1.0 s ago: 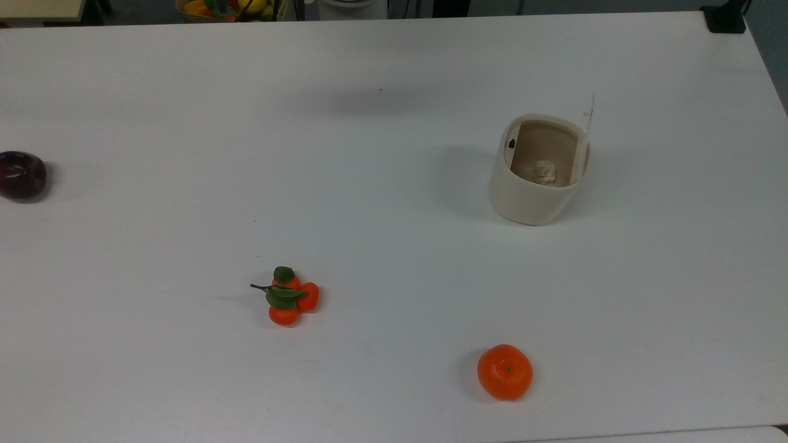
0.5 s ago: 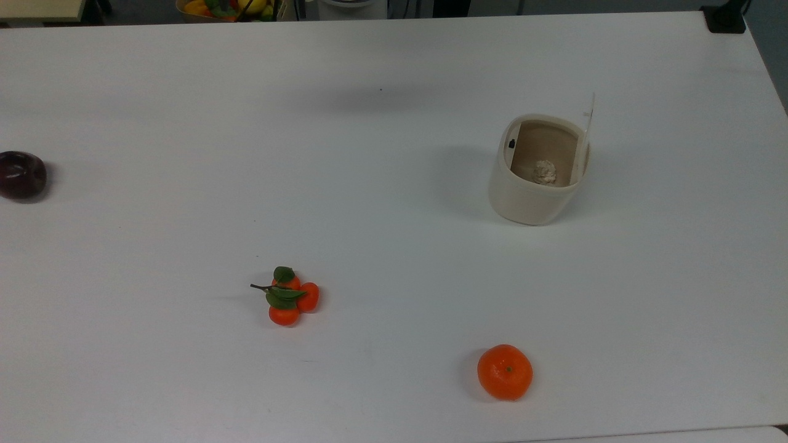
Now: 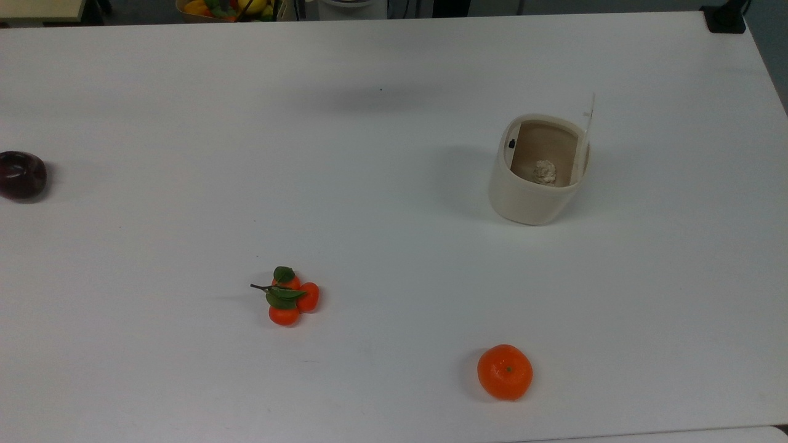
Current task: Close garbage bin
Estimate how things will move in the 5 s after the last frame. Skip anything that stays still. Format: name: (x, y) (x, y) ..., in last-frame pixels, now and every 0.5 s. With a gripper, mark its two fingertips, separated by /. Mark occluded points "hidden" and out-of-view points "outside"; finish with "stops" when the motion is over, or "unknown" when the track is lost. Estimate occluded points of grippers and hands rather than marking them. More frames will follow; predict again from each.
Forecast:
beige garbage bin lid: (585, 138) (585, 138) (585, 138) (585, 138) (585, 138) (585, 138) (585, 138) (578, 140) (559, 144) (548, 149) (545, 151)
gripper: (227, 5)/(298, 13) (255, 16)/(275, 18) (277, 22)/(278, 22) (404, 57)/(405, 57) (537, 105)/(537, 105) (607, 110)/(607, 110) (614, 112)/(615, 112) (590, 125)/(590, 125) (543, 128)/(543, 127) (522, 139)/(523, 138) (519, 145)/(519, 145)

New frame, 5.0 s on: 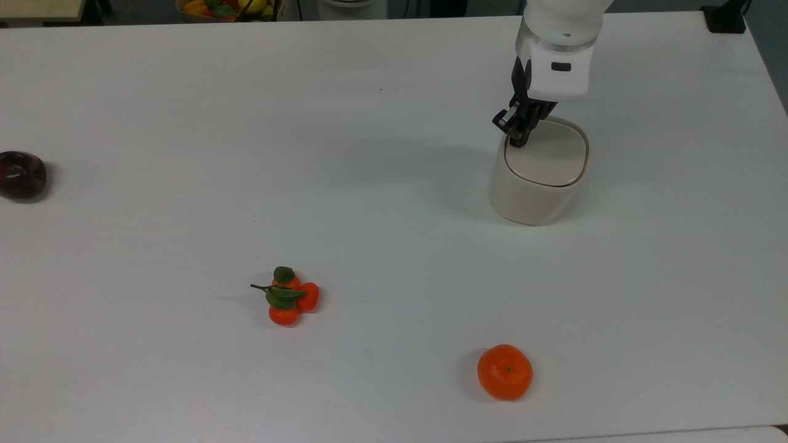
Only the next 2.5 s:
gripper: (519, 145)/(519, 145) (519, 145)/(519, 145) (460, 124)/(460, 124) (322, 75)/(322, 75) (257, 33)/(269, 34) (218, 21)/(284, 29)

